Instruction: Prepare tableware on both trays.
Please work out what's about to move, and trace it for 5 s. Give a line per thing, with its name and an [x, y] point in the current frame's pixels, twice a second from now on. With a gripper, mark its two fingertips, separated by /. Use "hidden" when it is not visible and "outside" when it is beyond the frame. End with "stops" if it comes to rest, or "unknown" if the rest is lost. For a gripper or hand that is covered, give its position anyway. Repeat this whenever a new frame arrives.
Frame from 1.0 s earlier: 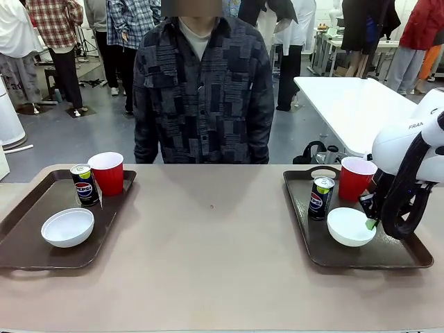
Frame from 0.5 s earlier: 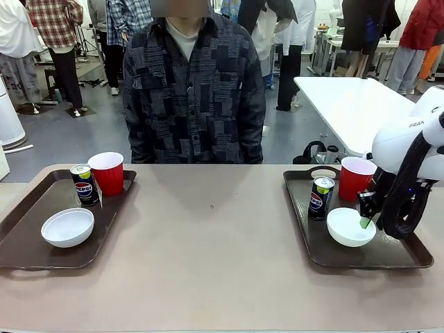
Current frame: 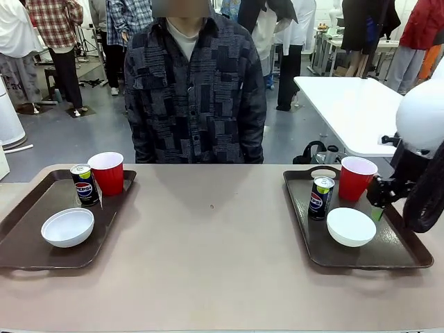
robot's right gripper: [415, 221]/[376, 218] outside/[396, 196] outside/[399, 190] outside/[399, 191] outside/[402, 185] outside outside outside outside stops

